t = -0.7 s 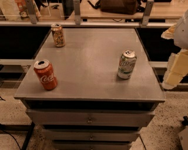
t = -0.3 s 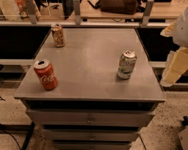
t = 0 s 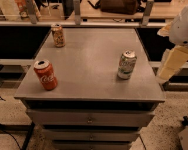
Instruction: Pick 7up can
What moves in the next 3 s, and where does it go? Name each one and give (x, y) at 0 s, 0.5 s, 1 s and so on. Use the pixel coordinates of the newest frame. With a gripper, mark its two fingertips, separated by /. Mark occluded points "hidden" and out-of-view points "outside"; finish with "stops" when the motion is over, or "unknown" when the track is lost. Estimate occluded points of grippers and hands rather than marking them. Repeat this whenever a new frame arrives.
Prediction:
7up can: (127, 64) (127, 64) (127, 64) (127, 64) (125, 65) (124, 63) (126, 55)
robot gripper: (159, 81)/(158, 33) (147, 79)/(148, 38) (137, 79)/(139, 43) (129, 76)/(131, 48) (123, 71)/(125, 52) (120, 65)/(121, 51) (122, 58)/(123, 43)

